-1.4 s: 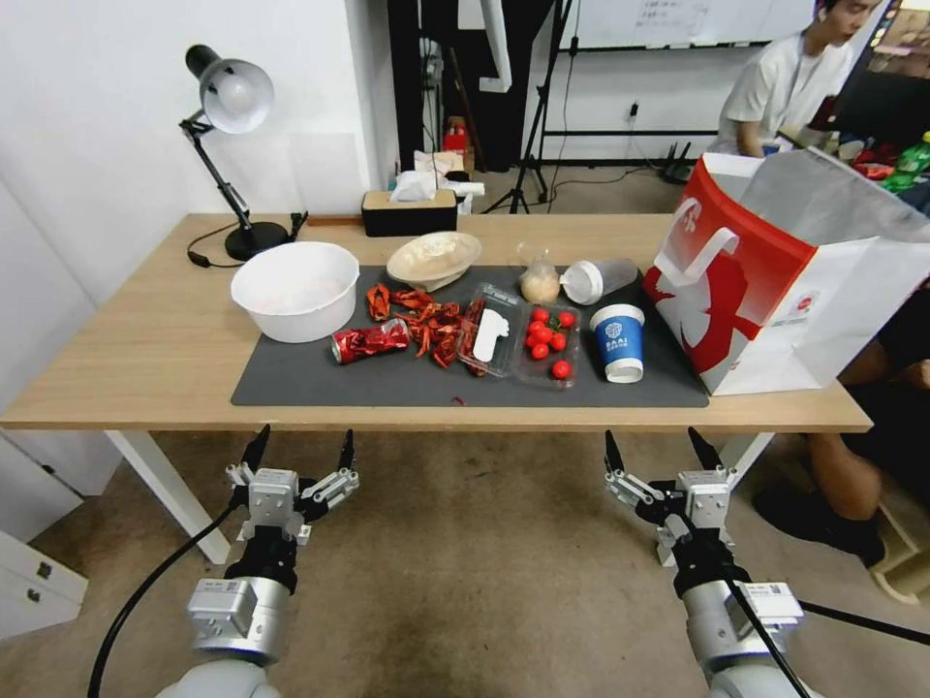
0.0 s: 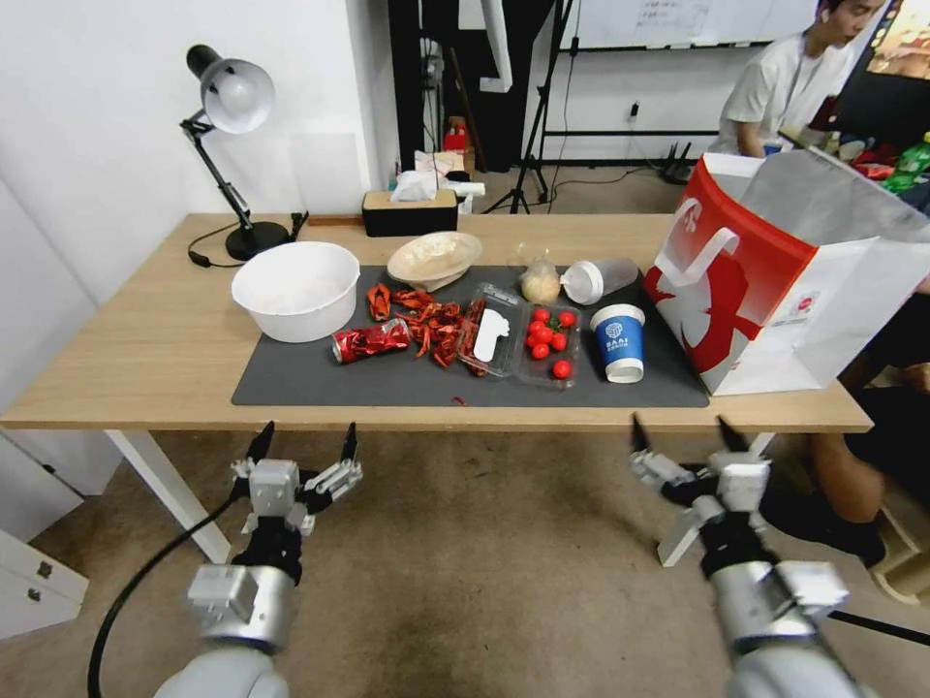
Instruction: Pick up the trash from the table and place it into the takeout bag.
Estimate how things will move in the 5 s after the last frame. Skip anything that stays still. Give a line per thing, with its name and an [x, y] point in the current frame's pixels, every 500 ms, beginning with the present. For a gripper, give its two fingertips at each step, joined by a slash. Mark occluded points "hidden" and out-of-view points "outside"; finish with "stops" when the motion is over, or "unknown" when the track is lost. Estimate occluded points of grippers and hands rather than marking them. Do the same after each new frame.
blue paper cup: [619, 342] [619, 342] [619, 342] [619, 342] [619, 342] [620, 340] [630, 319] [680, 228] [815, 115] [815, 164] [815, 193]
robot's left gripper: [279, 420]/[356, 419] [306, 407]/[374, 398] [310, 407]/[378, 400] [301, 410]/[369, 401] [297, 408]/[366, 399] [297, 408]/[366, 399] [299, 410]/[368, 401] [304, 412]/[373, 404] stops
robot's right gripper: [731, 410]/[648, 405] [760, 384]/[675, 375] [727, 362]/[655, 352] [663, 336]/[603, 325] [651, 349]/[593, 339] [639, 350]/[605, 344] [635, 331]/[622, 328] [688, 209]/[677, 206] [841, 111]/[829, 106] [851, 181]/[835, 176] [884, 190]/[823, 169]

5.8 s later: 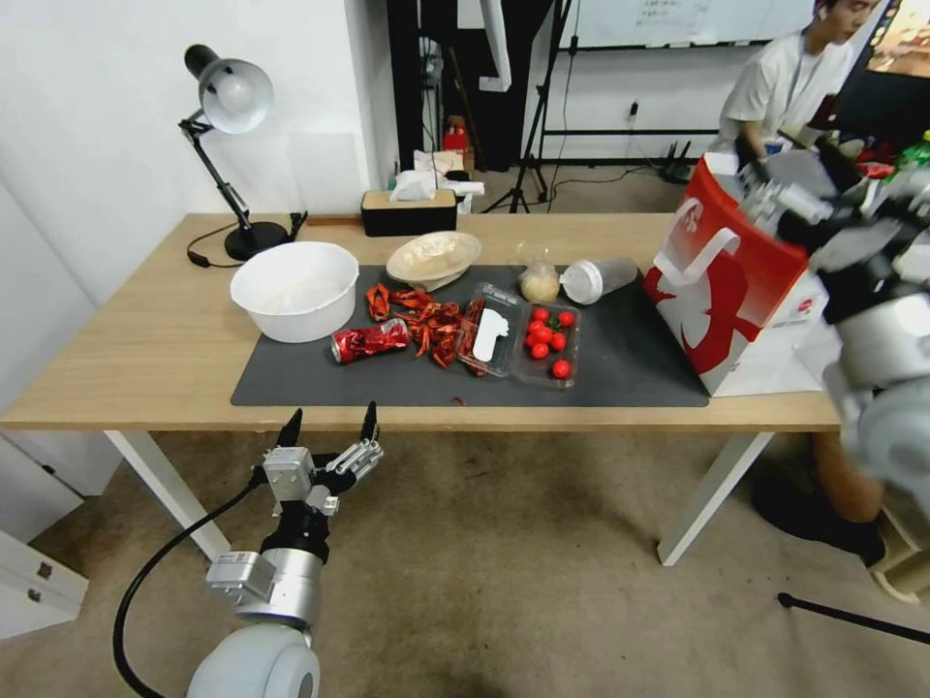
robot's left gripper: [303, 411]/[373, 404] [296, 412]/[366, 403] [296, 414]/[365, 406] [291, 414]/[359, 407] [294, 409]/[362, 402] [287, 410]/[356, 400] stops
robot's right gripper: [826, 136]/[746, 137] [774, 257]/[683, 271] [744, 394]/[662, 394] [714, 435]/[640, 430] [719, 367]/[647, 358] [657, 286]/[594, 284] [628, 267]/[571, 270] [622, 262]/[567, 267] [622, 264]/[568, 270] [615, 267]/[571, 272] [608, 276]/[586, 278]

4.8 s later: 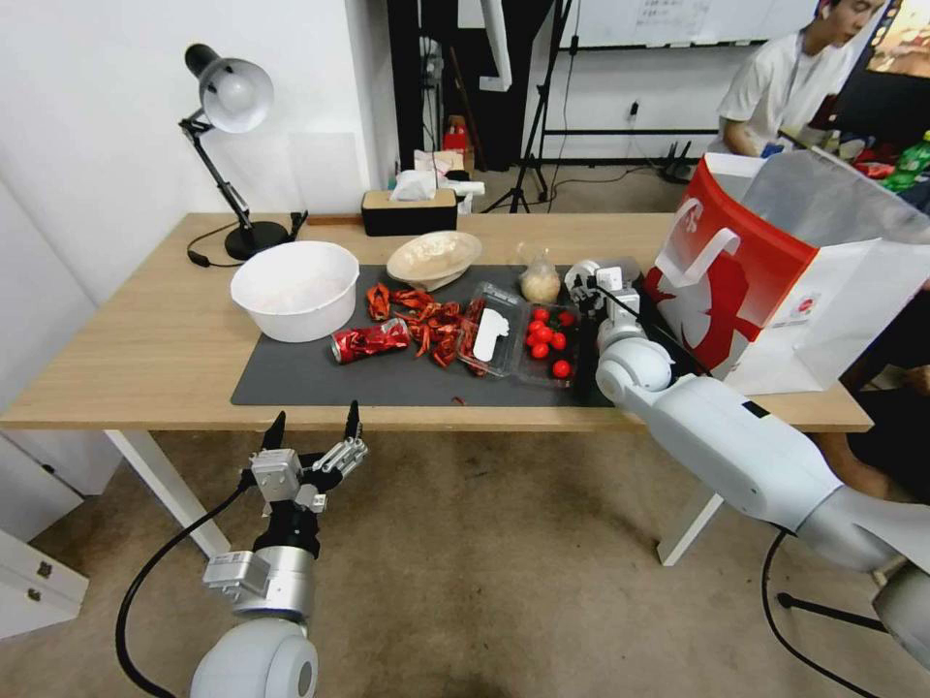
clear plastic cup with white lid: [602, 278] [608, 277] [614, 251] [618, 189] [622, 126] [761, 130] [825, 156] hidden hidden hidden hidden
robot's right gripper: [610, 274]/[580, 277] [607, 277]/[596, 278] [609, 276]/[598, 277] [598, 243]/[588, 244] [609, 121]/[597, 121] [775, 78]/[759, 77] [833, 173]/[816, 172] [870, 169]/[803, 167] [870, 69]/[779, 60] [740, 135]/[655, 153] [707, 288]/[621, 308]

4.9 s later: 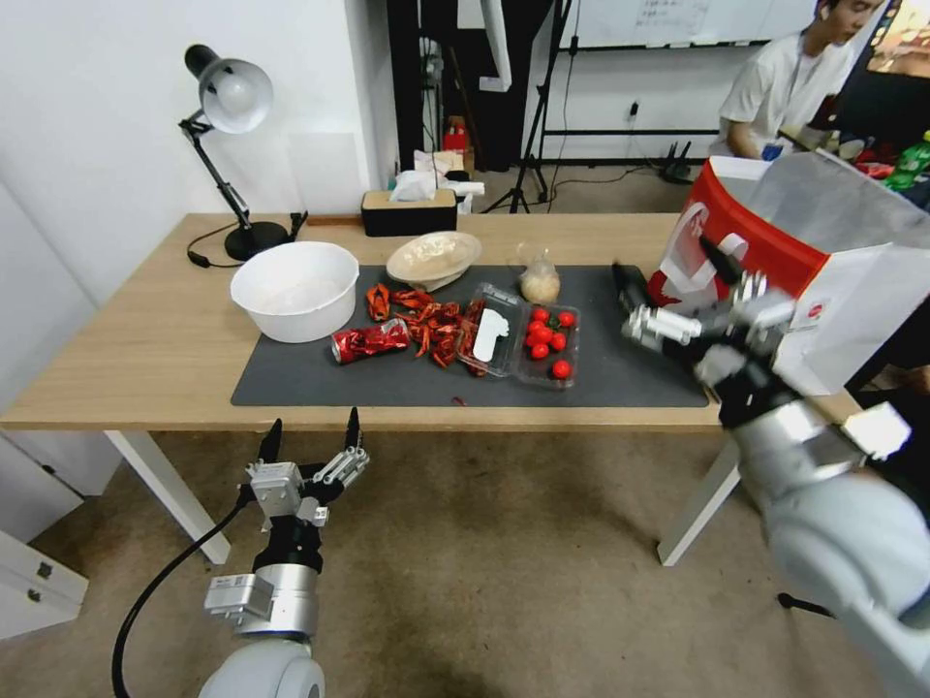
bun in clear plastic wrapper: [539, 279] [539, 279] [539, 279] [539, 279] [539, 279] [539, 279] [539, 279] [539, 279] [539, 279] [541, 274] [546, 261]
robot's left gripper: [282, 421]/[354, 410] [283, 425]/[355, 416] [285, 427]/[356, 417] [286, 427]/[356, 417] [286, 426]/[356, 416] [301, 422]/[369, 414] [297, 424]/[365, 414] [285, 429]/[354, 418] stops
robot's right gripper: [704, 256]/[618, 281] [690, 389]/[614, 400] [696, 401]/[619, 408] [697, 399]/[620, 406] [695, 388]/[620, 394] [704, 332]/[631, 331] [635, 278]/[574, 278] [585, 249]/[530, 244] [577, 270]/[526, 266] [562, 277]/[520, 274] [551, 278]/[536, 277]

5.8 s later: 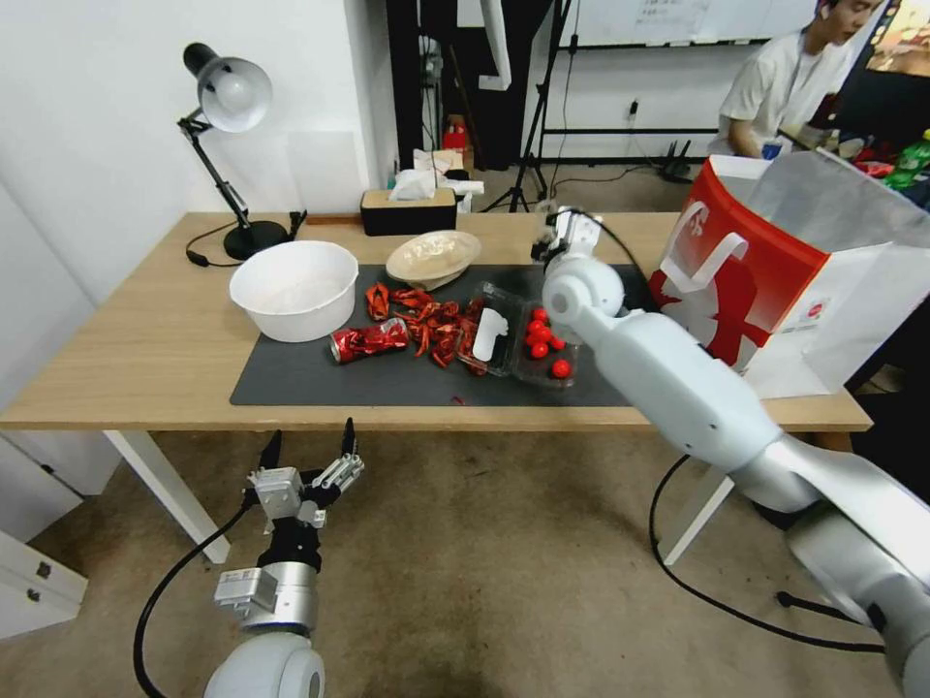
bun in clear plastic wrapper: [554, 240] [669, 187] [785, 134] [800, 173] hidden hidden hidden hidden hidden hidden hidden
robot's left gripper: [282, 431]/[350, 419] [286, 431]/[355, 420] [296, 430]/[365, 421] [298, 434]/[367, 426] [297, 435]/[367, 426] [299, 434]/[369, 426] [297, 433]/[367, 425] [288, 434]/[359, 425] stops
robot's right gripper: [552, 230]/[549, 230] [608, 90]/[605, 90] [812, 73]/[808, 72] [815, 177]/[812, 177] [840, 181]/[791, 172] [851, 109]/[772, 88] [793, 36]/[711, 36] [724, 147]/[630, 181] [730, 316]/[639, 331] [713, 396]/[632, 402] [710, 420]/[634, 421]

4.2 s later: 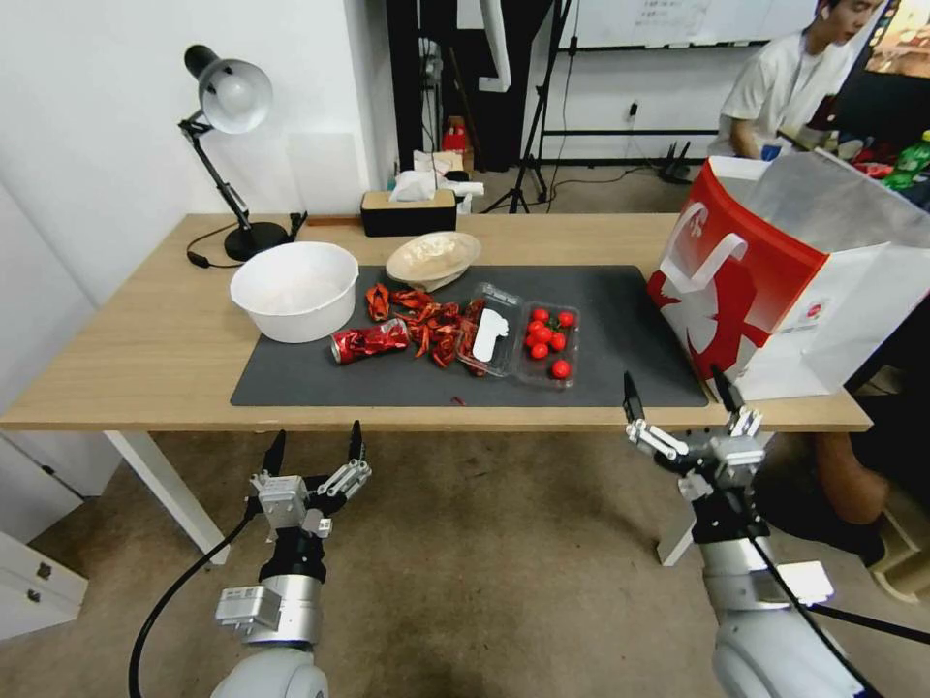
crushed red soda can: [371, 340] [371, 340] [371, 340] [371, 340] [371, 340] [371, 340] [372, 339] [376, 336] [380, 332] [414, 279] [455, 212]
robot's left gripper: [286, 432]/[357, 422] [286, 431]/[357, 421] [287, 429]/[357, 419] [298, 385]/[368, 384] [310, 358]/[365, 364] [313, 351]/[358, 349] [318, 341]/[362, 341] [335, 339]/[367, 340] [343, 340]/[365, 341] [347, 299]/[371, 302] [420, 212]/[445, 218]
robot's right gripper: [715, 363]/[630, 373] [710, 414]/[633, 416] [710, 419]/[634, 420] [706, 406]/[630, 409] [707, 395]/[631, 398] [712, 388]/[635, 391] [718, 385]/[641, 387] [722, 383]/[644, 385] [720, 382]/[643, 384] [717, 380]/[640, 382] [715, 376]/[637, 379]

